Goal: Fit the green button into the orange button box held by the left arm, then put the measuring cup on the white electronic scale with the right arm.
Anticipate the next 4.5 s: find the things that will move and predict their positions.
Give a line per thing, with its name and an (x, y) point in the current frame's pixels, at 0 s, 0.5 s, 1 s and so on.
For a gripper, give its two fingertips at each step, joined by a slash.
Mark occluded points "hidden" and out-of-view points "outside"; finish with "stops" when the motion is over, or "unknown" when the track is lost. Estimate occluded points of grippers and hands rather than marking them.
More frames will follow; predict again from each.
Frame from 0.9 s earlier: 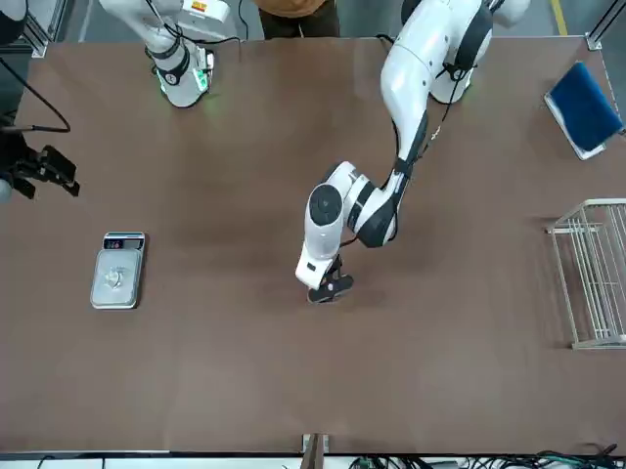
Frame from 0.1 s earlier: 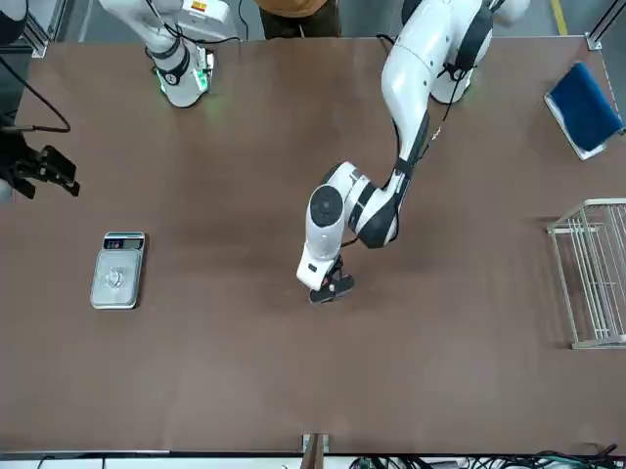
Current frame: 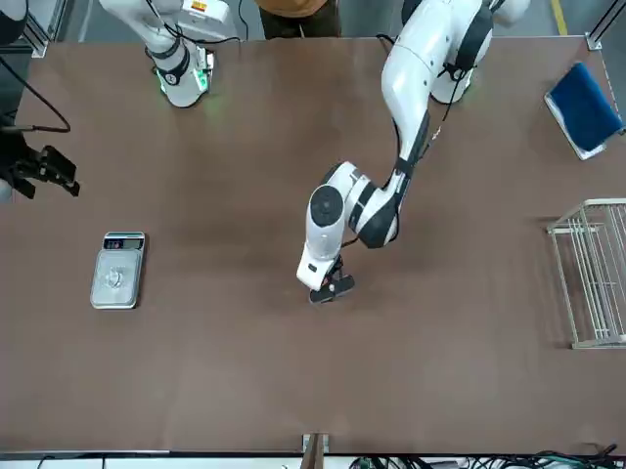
right gripper: (312, 289)/(335, 283) (312, 289)/(335, 283) (312, 289)/(336, 283) (313, 290)/(336, 284) (314, 291)/(337, 284) (316, 291)/(338, 284) (350, 304)/(372, 297) (465, 309)/(485, 302) (505, 265)/(521, 259) (545, 221)/(557, 216)

